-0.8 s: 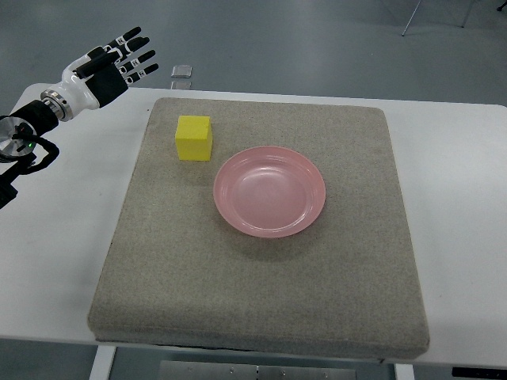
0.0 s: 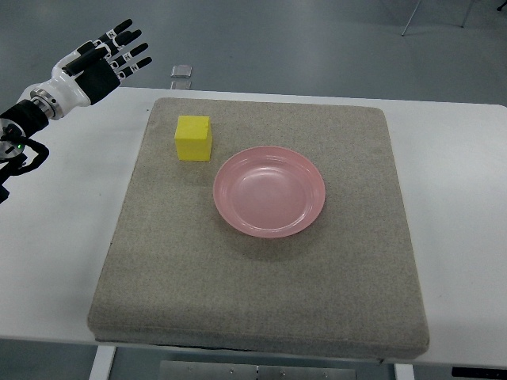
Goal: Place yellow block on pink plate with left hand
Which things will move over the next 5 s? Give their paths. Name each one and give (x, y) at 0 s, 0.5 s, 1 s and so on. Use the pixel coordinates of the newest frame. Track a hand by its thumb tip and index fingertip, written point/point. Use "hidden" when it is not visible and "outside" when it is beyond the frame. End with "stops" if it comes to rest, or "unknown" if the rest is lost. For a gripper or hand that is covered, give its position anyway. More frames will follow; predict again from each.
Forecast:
yellow block: (193, 138) (193, 138) (193, 138) (193, 138) (193, 138) (193, 131) (193, 115) (227, 146) (262, 178) (264, 185) (267, 186)
left robot hand: (131, 35)/(131, 21) (157, 89)/(163, 51) (172, 130)/(187, 77) (181, 153)/(206, 102) (189, 163)/(215, 115) (192, 155)/(216, 114) (196, 132)/(214, 105) (227, 164)/(250, 137) (257, 195)/(287, 170) (258, 202)/(290, 175) (246, 166)/(273, 117)

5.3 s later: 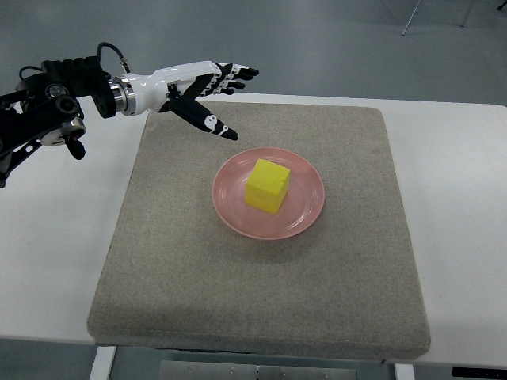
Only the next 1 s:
left robot hand: (237, 138)/(258, 72) (196, 108)/(209, 62) (155, 78)/(160, 52)

